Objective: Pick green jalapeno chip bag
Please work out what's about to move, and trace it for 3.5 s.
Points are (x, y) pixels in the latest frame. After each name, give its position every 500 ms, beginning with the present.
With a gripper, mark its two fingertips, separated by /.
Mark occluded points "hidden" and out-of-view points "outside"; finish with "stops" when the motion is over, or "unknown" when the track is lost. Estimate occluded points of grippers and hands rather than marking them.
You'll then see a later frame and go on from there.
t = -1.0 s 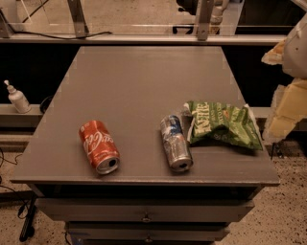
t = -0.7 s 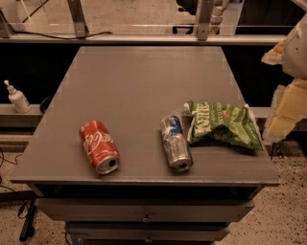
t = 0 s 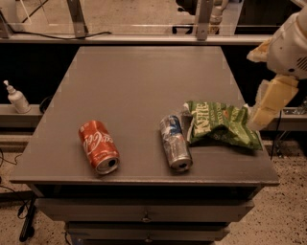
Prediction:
green jalapeno chip bag: (224, 124) (224, 124) (224, 124) (222, 122) (220, 116) (218, 105) (217, 93) (216, 86)
robot gripper: (251, 127)/(248, 57) (237, 128)/(235, 70) (232, 136)/(232, 84) (227, 135)/(227, 99) (224, 126)/(224, 108) (222, 113)/(222, 97) (221, 101)/(221, 86) (220, 92)/(220, 78)

